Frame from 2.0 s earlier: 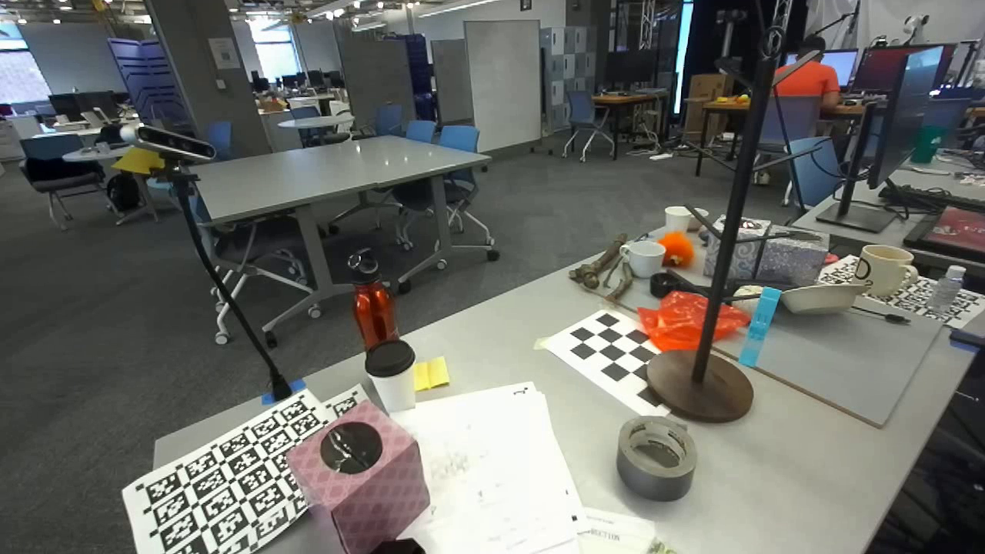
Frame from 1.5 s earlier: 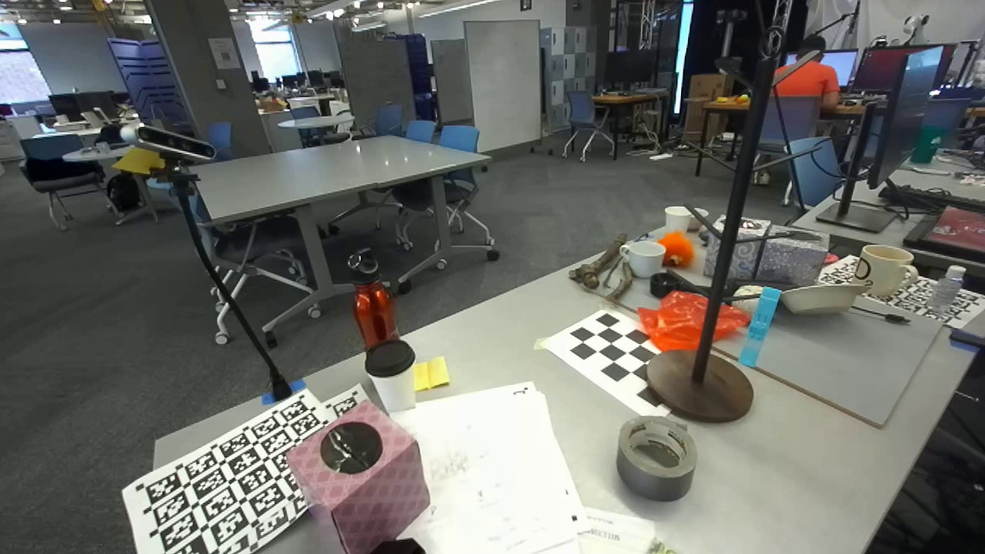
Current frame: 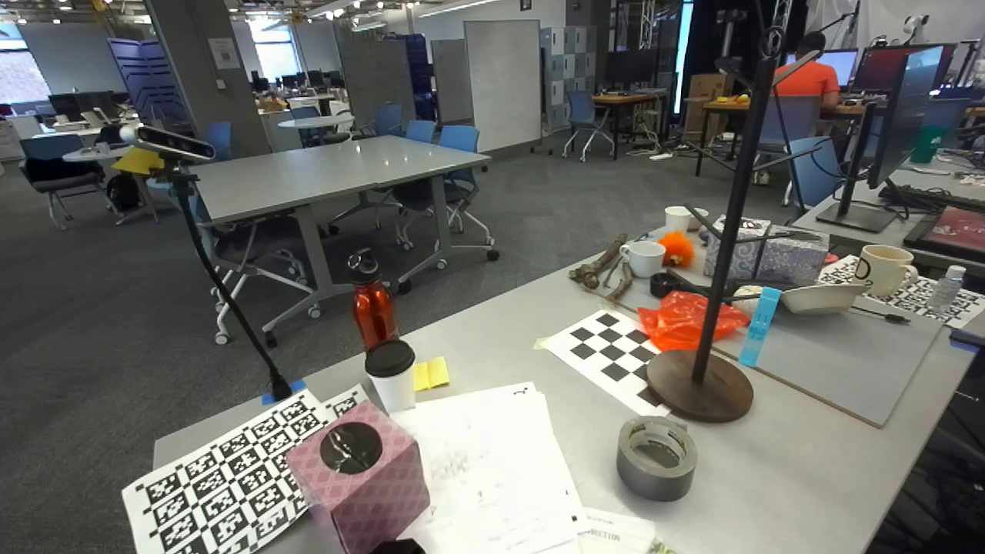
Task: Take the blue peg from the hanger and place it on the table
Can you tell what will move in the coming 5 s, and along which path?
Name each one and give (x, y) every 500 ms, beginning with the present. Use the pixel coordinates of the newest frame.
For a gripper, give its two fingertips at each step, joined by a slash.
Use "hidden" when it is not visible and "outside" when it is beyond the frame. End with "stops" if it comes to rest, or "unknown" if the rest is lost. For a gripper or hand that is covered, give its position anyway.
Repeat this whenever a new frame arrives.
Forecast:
gripper: outside outside outside outside outside (970, 242)/(936, 271) (913, 255)/(878, 281) (909, 255)/(875, 282) (888, 260)/(862, 289) (860, 251)/(836, 278) (857, 253)/(834, 280)

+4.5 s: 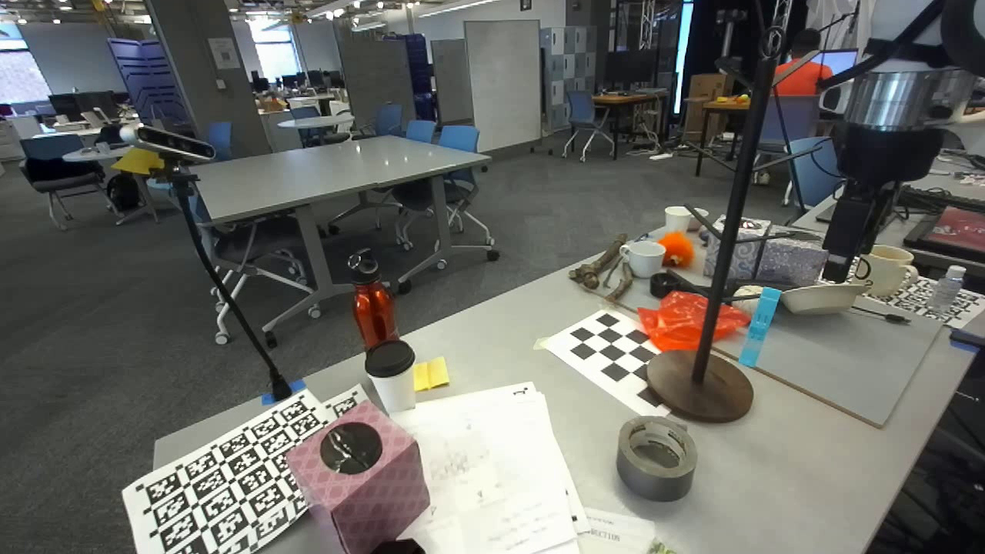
gripper: (859, 251)/(836, 278) (857, 253)/(833, 281) (832, 262)/(815, 291) (801, 259)/(787, 288) (787, 253)/(774, 281) (795, 266)/(781, 292) (810, 276)/(798, 304) (810, 273)/(797, 303) (824, 249)/(810, 280) (843, 267)/(829, 298) (831, 277)/(814, 307)

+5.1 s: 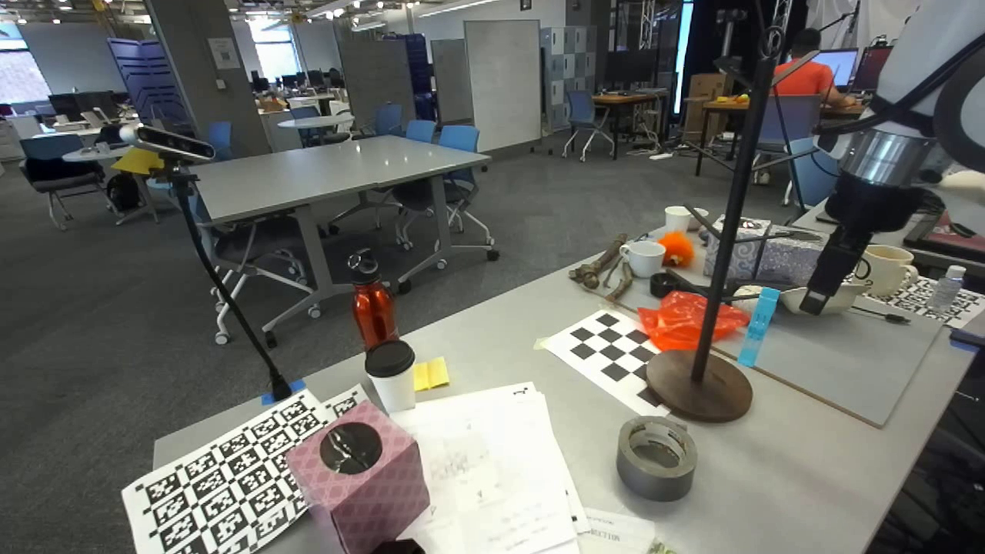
gripper: (827, 279)/(809, 309) (806, 272)/(787, 301) (821, 276)/(801, 307) (844, 252)/(821, 287) (863, 263)/(835, 300) (861, 274)/(826, 307) (832, 287)/(799, 316) (799, 296)/(767, 323) (771, 301)/(744, 325) (757, 304)/(743, 316) (758, 299)/(743, 311)

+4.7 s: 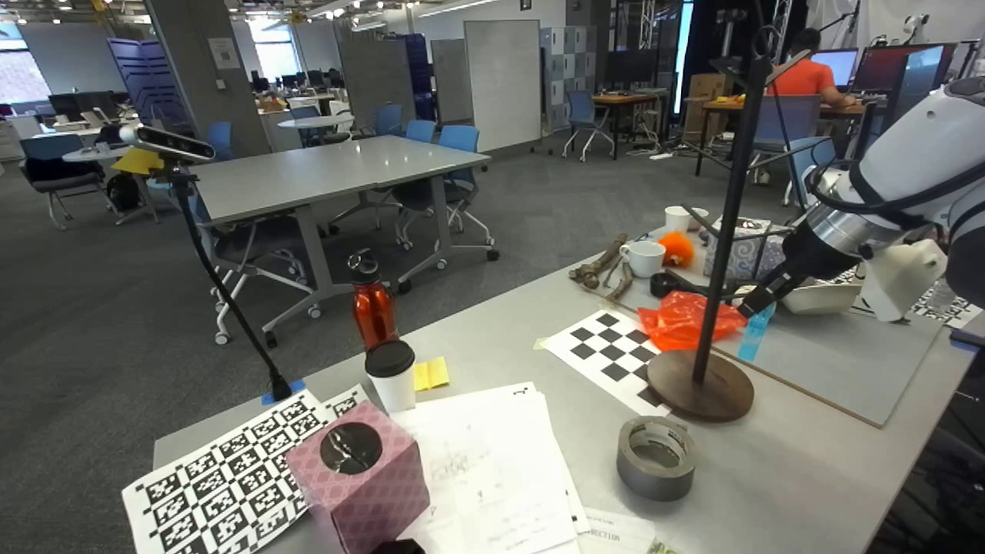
blue peg: (757, 323) (760, 320) (773, 323) (781, 315) (799, 315) (820, 322) (831, 325) (823, 321) (814, 322) (800, 350) (797, 356)
gripper: (757, 301)/(743, 313) (759, 299)/(745, 311) (772, 300)/(757, 313) (780, 289)/(766, 303) (799, 289)/(783, 302) (821, 295)/(804, 308) (839, 304)/(821, 315) (828, 301)/(809, 311) (822, 304)/(800, 312) (830, 295)/(785, 308) (829, 294)/(783, 307)

